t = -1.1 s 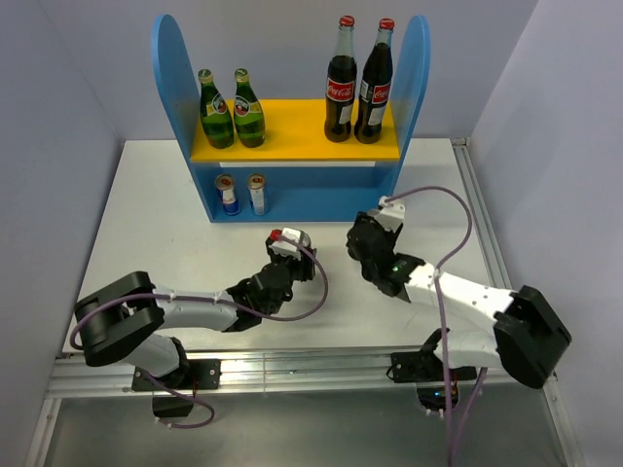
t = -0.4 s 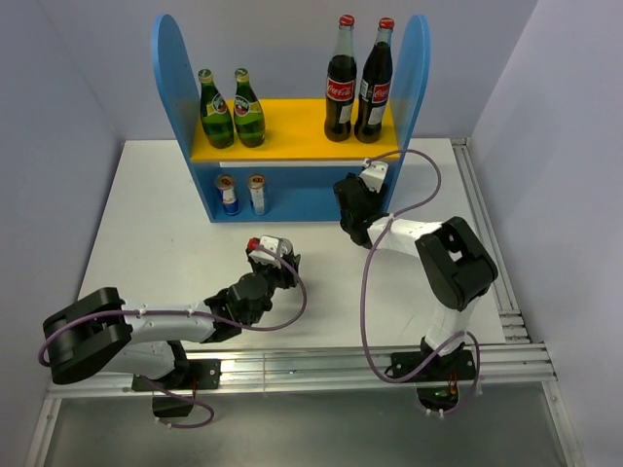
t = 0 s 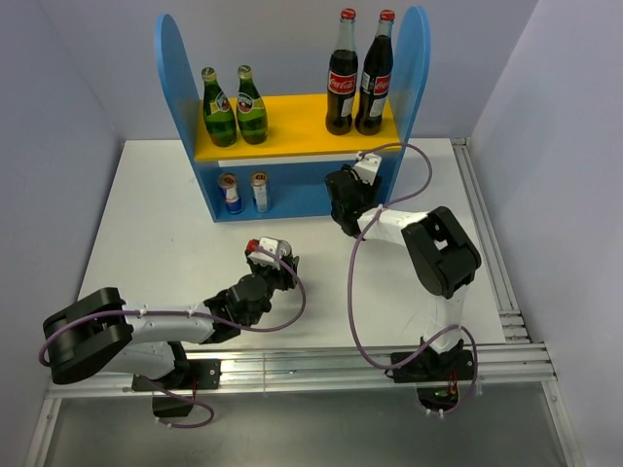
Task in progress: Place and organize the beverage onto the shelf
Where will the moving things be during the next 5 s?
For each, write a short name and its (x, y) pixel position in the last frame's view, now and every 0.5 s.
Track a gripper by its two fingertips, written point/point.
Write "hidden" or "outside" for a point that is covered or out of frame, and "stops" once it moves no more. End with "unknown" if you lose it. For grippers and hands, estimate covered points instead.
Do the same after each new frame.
black and yellow can: (280, 261) (279, 261) (278, 262) (278, 262) (278, 262) (280, 252) (294, 208) hidden hidden hidden hidden
robot's left gripper: (277, 250)/(297, 256) (276, 251)/(296, 256) (275, 251)/(296, 257) (275, 251)/(295, 256) (275, 251)/(295, 256) (274, 249)/(294, 254) (298, 196)/(319, 198) (319, 193)/(339, 195) (328, 182)/(347, 184) (321, 177)/(340, 178) (319, 175)/(346, 177)
robot's right gripper: (353, 180)/(372, 187) (347, 177)/(375, 186) (347, 177)/(376, 186) (341, 176)/(370, 184) (340, 175)/(370, 182) (340, 186)/(372, 195) (348, 252)/(381, 261) (380, 263)/(410, 273) stops

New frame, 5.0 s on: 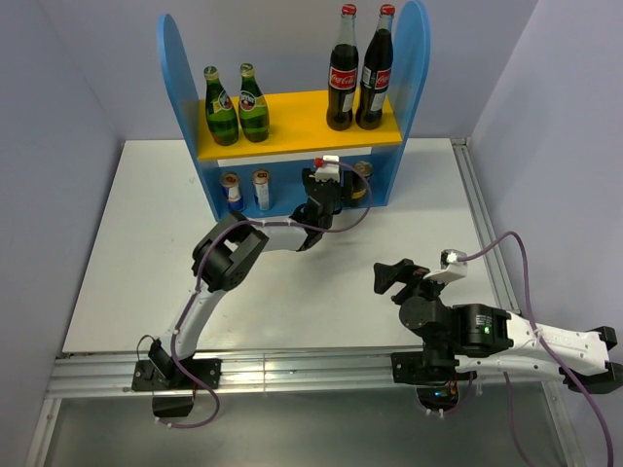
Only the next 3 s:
robot's left gripper: (319, 175)/(346, 177) (314, 174)/(345, 176) (303, 212)/(336, 216) (254, 260)/(295, 257) (192, 222)/(236, 217) (168, 210)/(211, 204) (165, 211)/(209, 206)
robot's right gripper: (377, 263)/(407, 271) (377, 263)/(407, 271) (374, 264)/(405, 270) (379, 241)/(411, 243) (413, 219)/(444, 219) (411, 222)/(445, 220) (406, 219)/(441, 217)

